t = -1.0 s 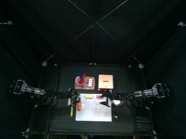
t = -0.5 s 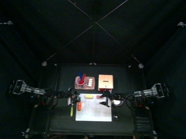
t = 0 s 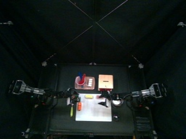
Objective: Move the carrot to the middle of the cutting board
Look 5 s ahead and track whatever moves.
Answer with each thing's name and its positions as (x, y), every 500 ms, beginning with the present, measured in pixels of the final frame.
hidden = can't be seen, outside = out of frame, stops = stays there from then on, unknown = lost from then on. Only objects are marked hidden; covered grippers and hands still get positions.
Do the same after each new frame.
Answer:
robot's left gripper: (76, 97) (75, 99) (76, 103) (78, 104) (79, 104) (79, 101) (76, 101) (77, 105) (78, 107) (79, 108) (78, 109)
robot's right gripper: (102, 100) (100, 101) (100, 101) (101, 101) (102, 102) (102, 102) (102, 103) (103, 103) (103, 103) stops

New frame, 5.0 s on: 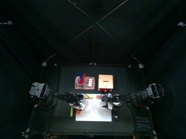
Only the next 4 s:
orange toy carrot: (78, 109) (87, 108) (94, 108) stops
robot's left gripper: (78, 109) (87, 108) (94, 108) (94, 108) (93, 107) (93, 105) (93, 102) (88, 97) (77, 96)
robot's right gripper: (104, 104) (106, 104) (108, 103) (108, 103) (108, 103) (108, 103) (108, 104) (106, 103) (103, 101)

